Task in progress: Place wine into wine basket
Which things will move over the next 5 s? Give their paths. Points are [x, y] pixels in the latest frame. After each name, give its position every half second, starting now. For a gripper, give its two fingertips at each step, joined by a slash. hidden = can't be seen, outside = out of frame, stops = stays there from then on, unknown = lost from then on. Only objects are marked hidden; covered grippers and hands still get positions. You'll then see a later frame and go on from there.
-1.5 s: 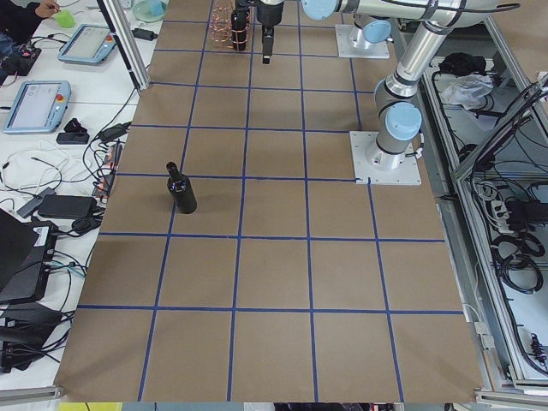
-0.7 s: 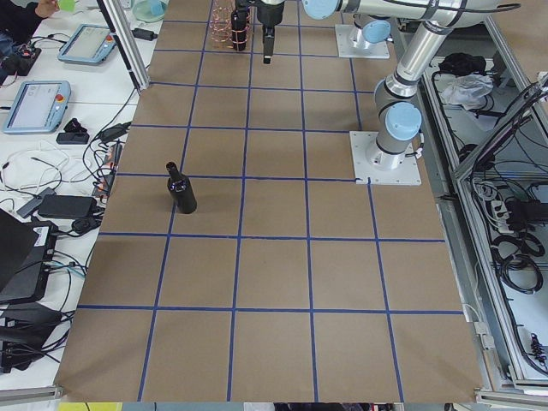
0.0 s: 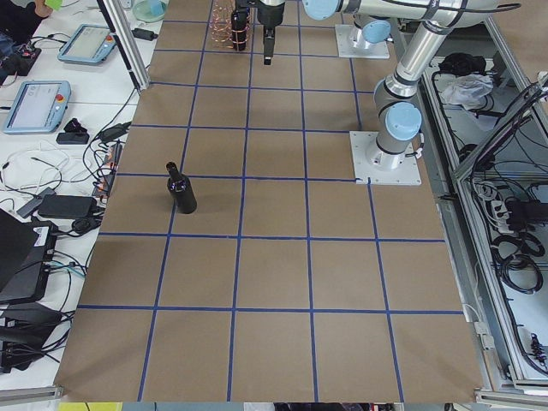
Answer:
dark wine bottle: [181, 190] [181, 190] [181, 190] [181, 190] [181, 190] [181, 190] [181, 190] [182, 190] [185, 181] [188, 173] [195, 158]
robot's left gripper: [267, 65]/[267, 48] [257, 84]/[258, 66] [231, 113]/[232, 92] [202, 144]/[203, 121] [180, 170]/[183, 146] [172, 179]/[174, 155] [170, 183]/[173, 159] [172, 182]/[174, 163] [174, 179]/[175, 170] [177, 172]/[178, 163] [192, 140]/[192, 132]

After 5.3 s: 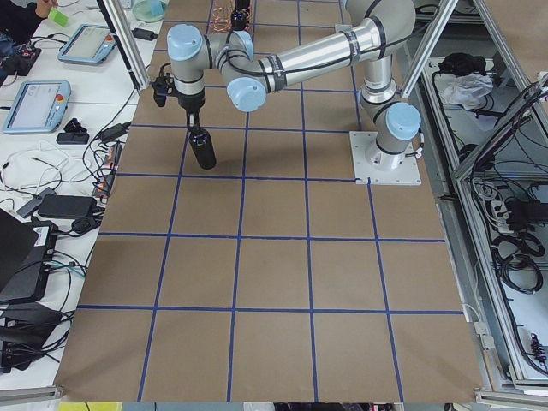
dark wine bottle: [201, 145] [233, 99] [244, 92] [251, 89] [257, 88] stops
robot's left gripper: [205, 116]/[205, 109] [231, 84]/[230, 77] [247, 71]/[247, 65] [253, 72]/[253, 66] [255, 74]/[254, 68] [251, 70]/[249, 55] [233, 65]/[230, 47] [221, 98]/[220, 78] [220, 116]/[219, 96] [220, 120]/[220, 99] [221, 121]/[221, 100]
robot's right gripper: outside outside outside outside outside outside outside [264, 5]/outside [267, 44]/[270, 31] [269, 64]/[272, 50] [264, 72]/[267, 58]

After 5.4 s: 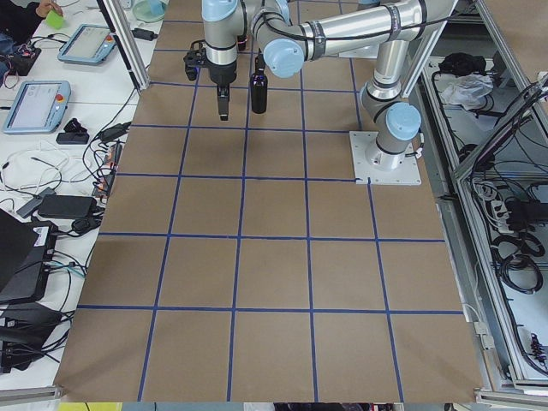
dark wine bottle: [259, 88] [259, 88] [259, 88] [259, 88] [259, 88] [261, 68] [265, 44] hidden hidden hidden hidden
robot's left gripper: [225, 119]/[225, 99] [226, 120]/[226, 100] [226, 117]/[226, 97] [232, 111]/[231, 91] [238, 105]/[237, 85] [241, 100]/[240, 81] [247, 97]/[246, 77] [251, 81]/[249, 63] [261, 69]/[259, 52] stops
robot's right gripper: [261, 73]/[264, 59] [257, 72]/[260, 58] [257, 73]/[259, 61] [258, 73]/[260, 64] [258, 73]/[260, 66] [258, 70]/[259, 65] [260, 31]/[261, 27] outside outside outside outside

